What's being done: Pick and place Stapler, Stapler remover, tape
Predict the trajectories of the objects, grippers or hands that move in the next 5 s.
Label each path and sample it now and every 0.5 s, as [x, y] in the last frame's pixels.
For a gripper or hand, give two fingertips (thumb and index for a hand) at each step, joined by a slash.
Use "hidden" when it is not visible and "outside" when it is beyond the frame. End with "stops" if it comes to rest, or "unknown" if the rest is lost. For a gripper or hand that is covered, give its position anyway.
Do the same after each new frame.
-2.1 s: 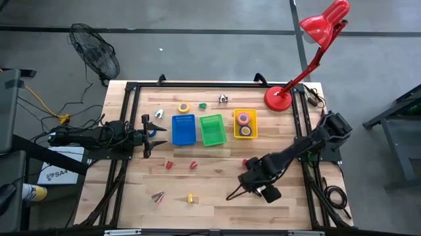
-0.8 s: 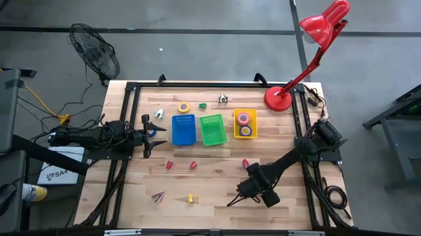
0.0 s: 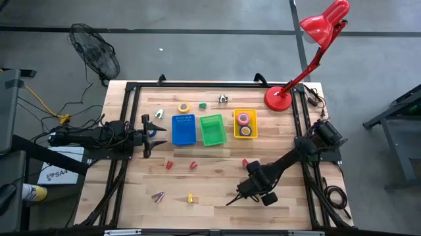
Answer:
human hand: outside outside outside outside outside outside outside outside outside [242, 234]/[249, 229] [239, 226]/[241, 218]
robot's right gripper: [260, 188]/[259, 184] [246, 183]/[245, 179] [228, 161]/[229, 157] [218, 134]/[218, 130] [214, 134]/[214, 130] [212, 137]/[212, 132] [213, 138]/[211, 131] [213, 134]/[213, 124] [216, 114]/[219, 105] [223, 95]/[230, 90] [220, 83]/[228, 80]

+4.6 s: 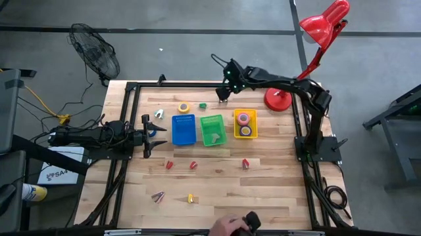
human hand: [242, 234]/[249, 229] [238, 224]/[239, 215] [229, 214]/[230, 205] [225, 210]/[226, 202] [224, 208]/[226, 201] [221, 209]/[223, 204] [219, 212]/[222, 209] stops
robot's right gripper: [222, 92]/[229, 88] [219, 83]/[228, 80] [211, 81]/[219, 78] [215, 82]/[224, 79] [218, 84]/[227, 81] [218, 89]/[228, 86] [217, 97]/[227, 95] [217, 103]/[227, 101] [218, 102]/[226, 100] stops

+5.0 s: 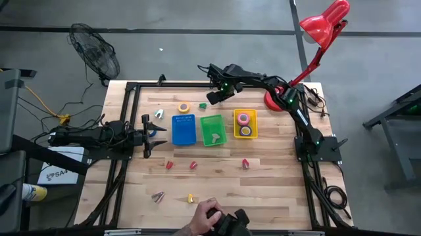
robot's right gripper: [220, 101]/[224, 100] [218, 101]/[220, 99] [219, 115]/[218, 112] [215, 127]/[214, 125] [216, 126]/[215, 123] [215, 129]/[213, 122] [215, 128]/[214, 118] [218, 129]/[219, 120] [221, 129]/[224, 119] [223, 135]/[228, 126] [227, 142]/[235, 134]

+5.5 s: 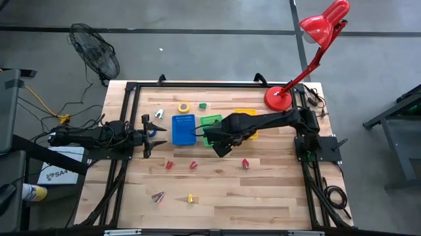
robot's right gripper: [232, 145]/[240, 138] [234, 146]/[243, 139] [236, 151]/[245, 144] [244, 166]/[253, 161] [242, 167]/[250, 163] stops

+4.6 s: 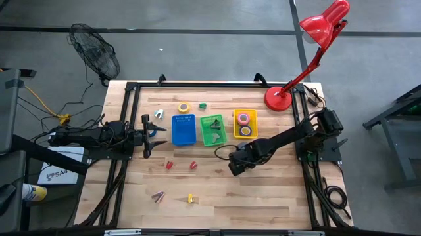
robot's right gripper: [242, 168]/[250, 164] [243, 169]/[250, 165] [245, 168]/[249, 165] [246, 167]/[249, 166] [246, 168]/[249, 166] [247, 168]/[248, 166] [246, 166]/[247, 163] [245, 165]/[246, 161] [234, 156]/[234, 153] [226, 151]/[226, 148] [219, 151]/[219, 148]

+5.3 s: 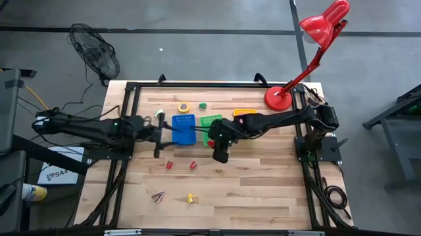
small red stapler: [212, 143] [208, 141] [206, 139] [203, 136] [202, 135] stops
robot's left gripper: [182, 131]/[181, 142] [201, 134]/[198, 145] [203, 131]/[201, 141] [203, 131]/[201, 141] [203, 130]/[202, 139] [203, 132]/[203, 136] stops
robot's right gripper: [213, 148]/[213, 145] [207, 145]/[208, 142] [207, 144]/[207, 141] [203, 139]/[204, 135] stops

